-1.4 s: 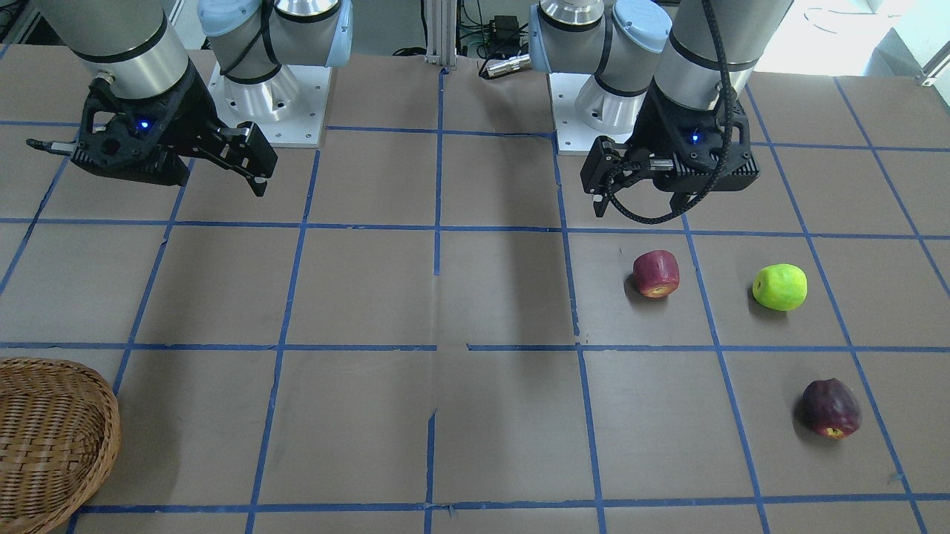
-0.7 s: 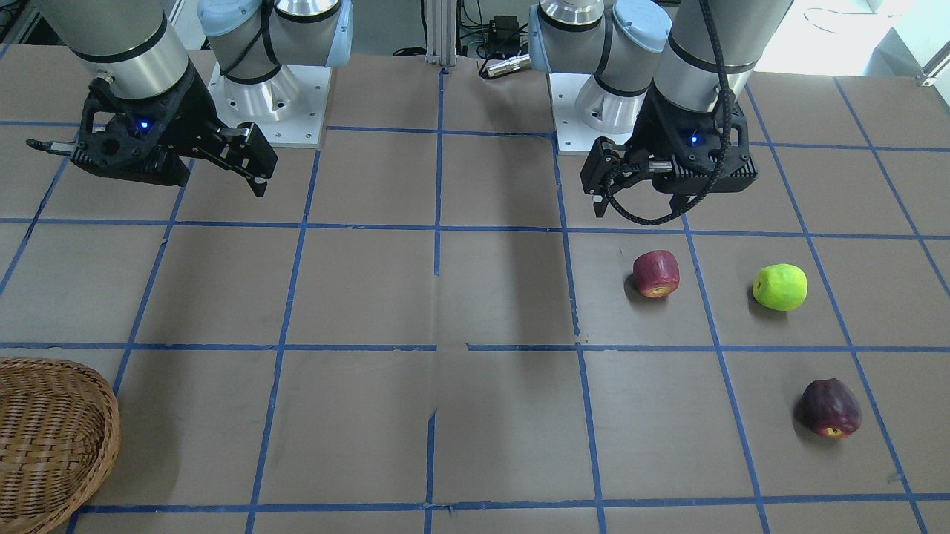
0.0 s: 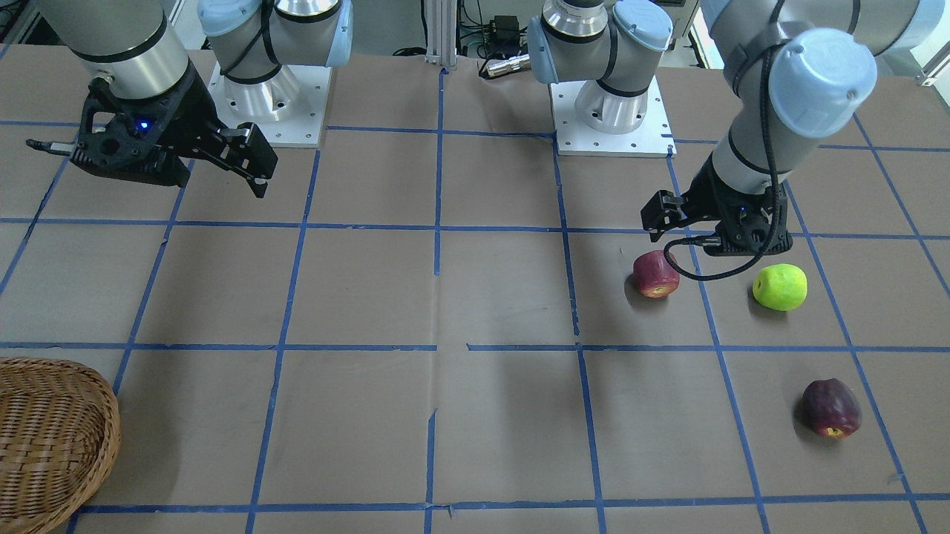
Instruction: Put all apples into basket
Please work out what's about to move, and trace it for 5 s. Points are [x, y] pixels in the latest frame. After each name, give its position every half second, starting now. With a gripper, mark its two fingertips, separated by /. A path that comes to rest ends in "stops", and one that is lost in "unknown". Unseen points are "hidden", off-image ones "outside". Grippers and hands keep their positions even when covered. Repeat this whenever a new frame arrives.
red apple: [656, 274] [656, 276] [656, 277] [634, 281] [553, 293] [495, 303] [476, 308] [458, 313] stops
robot's left gripper: [716, 239]/[658, 240] [690, 258]/[640, 255] [676, 268]/[629, 265] [668, 281]/[628, 279] [596, 286]/[555, 288] [490, 301]/[450, 303] [470, 310]/[428, 311] [494, 313]/[446, 317] [608, 280]/[556, 285] [738, 257]/[680, 254] [799, 271]/[746, 262]
robot's right gripper: [261, 193]/[190, 183] [261, 192]/[190, 183] [261, 192]/[190, 183] [261, 193]/[190, 183] [260, 194]/[189, 185] [245, 203]/[175, 192] [236, 214]/[168, 201] [246, 220]/[180, 207] [324, 235]/[258, 233] [430, 259]/[370, 264] [473, 297]/[418, 306]

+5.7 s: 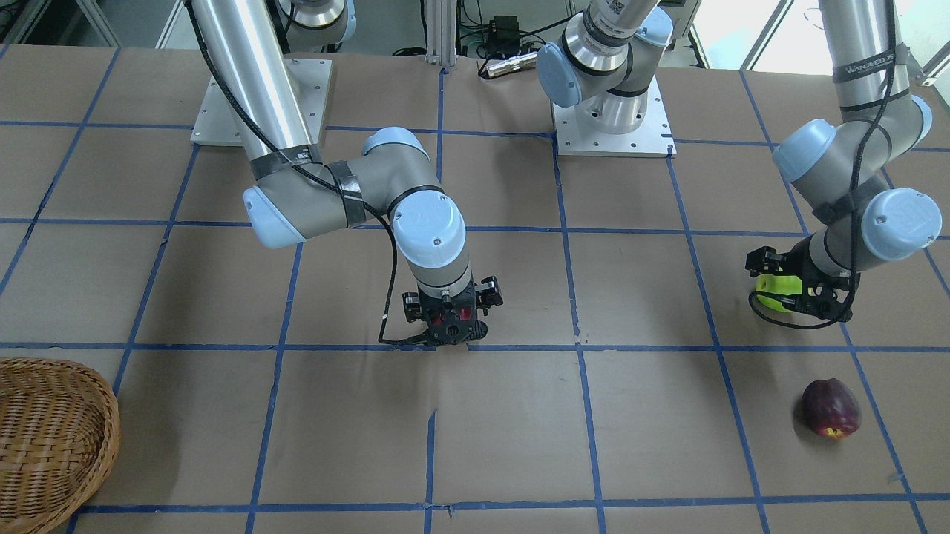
red apple: [451, 314] [451, 314] [262, 348] [56, 384] hidden hidden hidden hidden hidden hidden hidden
green apple: [779, 288] [785, 290] [791, 292] [797, 294] [797, 295] [776, 293] [754, 290] [691, 292] [554, 308] [457, 319] [458, 318]
robot's left gripper: [804, 285]/[753, 273] [818, 290]/[766, 278] [816, 292]/[765, 280] [820, 291]/[770, 280] [827, 294]/[777, 283] [828, 297]/[781, 287] [814, 294]/[768, 282] [708, 284]/[664, 274] [541, 294]/[496, 286] [474, 311]/[432, 302] [519, 307]/[467, 303]
robot's right gripper: [483, 310]/[433, 319] [476, 312]/[434, 320] [360, 333]/[307, 332] [113, 376]/[53, 368] outside outside outside outside outside [45, 289]/outside [199, 286]/[125, 285]

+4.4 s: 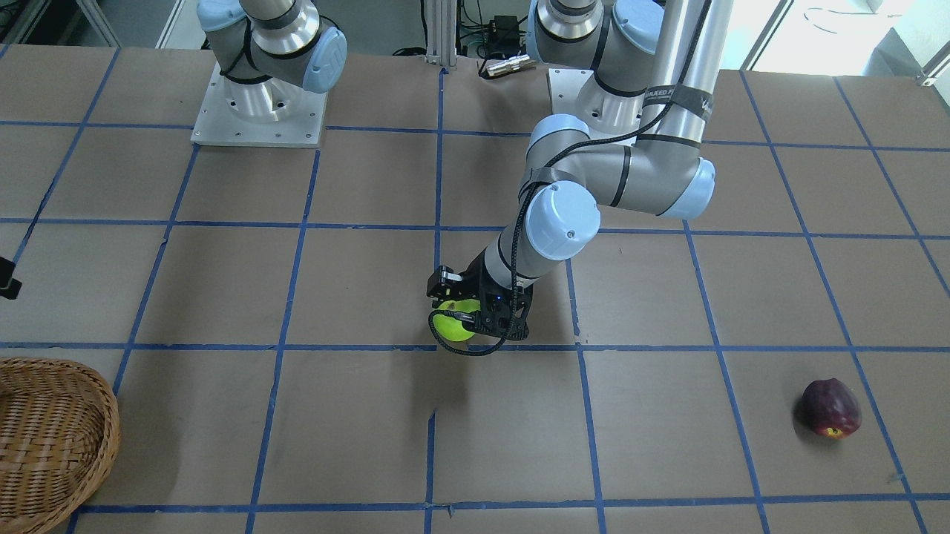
green apple: [457, 319] [458, 318] [458, 317] [459, 316] [459, 318] [459, 320] [454, 324] [447, 331] [439, 339] [304, 365] [143, 395]
dark purple-red apple: [828, 408] [828, 408] [828, 408] [828, 408] [829, 409] [830, 409] [809, 399] [771, 381] [734, 363] [636, 348] [527, 332]
robot's left gripper: [480, 312]/[438, 302] [494, 311]/[444, 304] [656, 297]/[593, 294] [838, 360]/[767, 347] [888, 405]/[825, 391] [871, 407]/[813, 394] [858, 413]/[804, 401] [853, 411]/[806, 399] [764, 367]/[719, 358] [626, 342]/[581, 344] [488, 334]/[444, 342]
robot's right gripper: [8, 295]/outside [154, 286]/[78, 284] [290, 285]/[223, 286] [410, 299]/[353, 292] [460, 299]/[408, 292] [477, 312]/[426, 305] [481, 315]/[432, 309] [483, 320]/[436, 314] [473, 333]/[428, 328] [321, 357]/[273, 344] [116, 383]/[59, 375]

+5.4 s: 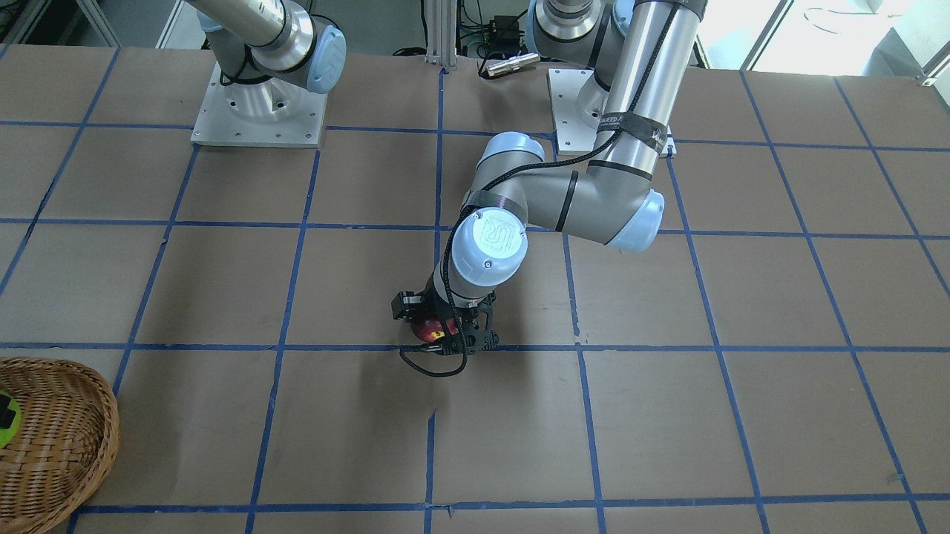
green apple: [0, 421] [1, 431] [2, 441] stops
dark purple-red apple: [430, 319] [430, 317] [430, 315] [430, 314] [431, 315] [433, 316] [433, 317] [427, 320] [403, 332] [379, 344] [301, 362]
robot's left gripper: [457, 310]/[411, 316] [489, 273]/[434, 278] [559, 198]/[495, 191] [627, 181]/[558, 175] [658, 178]/[586, 175] [665, 179]/[593, 177] stops
robot's right gripper: [8, 421]/outside outside [0, 428]/outside [112, 382]/[40, 383] [371, 324]/[305, 338] [435, 308]/[378, 325] [451, 304]/[398, 318] [454, 308]/[403, 321] [456, 318]/[408, 330] [447, 327]/[402, 337] [285, 386]/[228, 386]

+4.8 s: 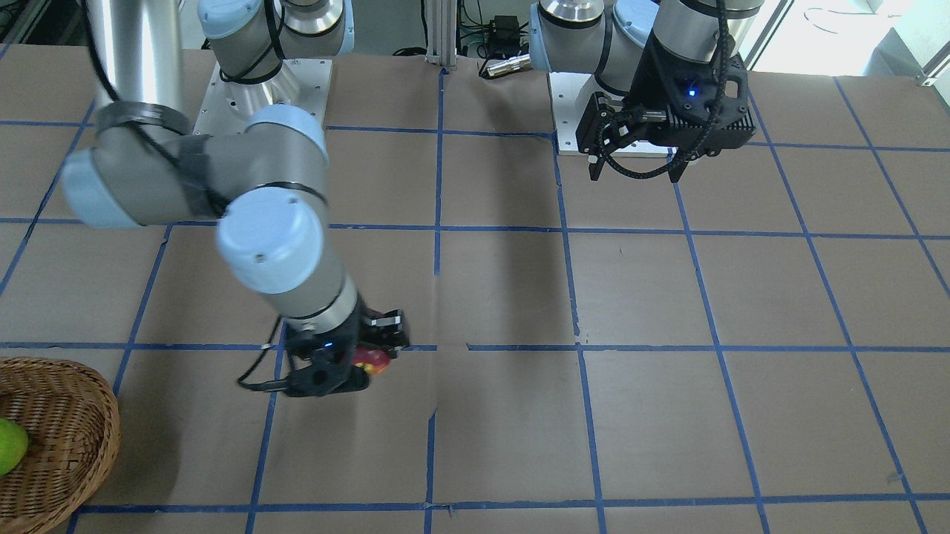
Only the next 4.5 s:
dark purple-red apple: [367, 350] [227, 376] [87, 401] [24, 428] [25, 456] [25, 485] stops
robot's right gripper: [391, 351]/[339, 358] [163, 409]/[101, 406] [55, 428]/outside [54, 436]/outside [48, 441]/outside [64, 393]/outside [213, 305]/[137, 301] [280, 214]/[212, 210] [274, 205]/[204, 200] [268, 205]/[197, 200]

